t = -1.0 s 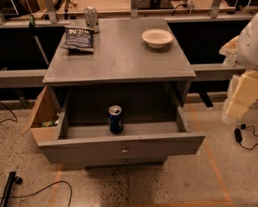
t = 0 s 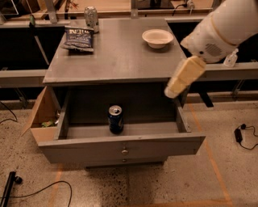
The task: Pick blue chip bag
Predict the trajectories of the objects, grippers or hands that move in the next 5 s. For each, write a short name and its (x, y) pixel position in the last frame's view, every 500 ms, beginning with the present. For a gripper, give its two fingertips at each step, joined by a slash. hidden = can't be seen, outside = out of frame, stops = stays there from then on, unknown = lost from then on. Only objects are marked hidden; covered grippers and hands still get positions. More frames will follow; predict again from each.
robot gripper with yellow fingers: (169, 95)/(168, 86) (142, 78)/(143, 70) (140, 77)/(141, 69) (131, 73)/(132, 65) (110, 66)/(113, 59) (93, 63)/(97, 56) (86, 64)/(90, 57) (81, 58)/(85, 49) (76, 51)/(81, 43) (72, 49)/(77, 41) (72, 47)/(76, 41)

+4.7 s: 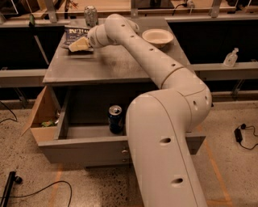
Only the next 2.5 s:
blue chip bag: (78, 39) (76, 38) (79, 38) (86, 37) (102, 35) (115, 36)
robot gripper with yellow fingers: (70, 49)/(76, 40) (73, 46)/(76, 41) (78, 42)/(80, 38) (86, 37)/(88, 34) (104, 34)/(106, 31) (117, 34)/(119, 31)

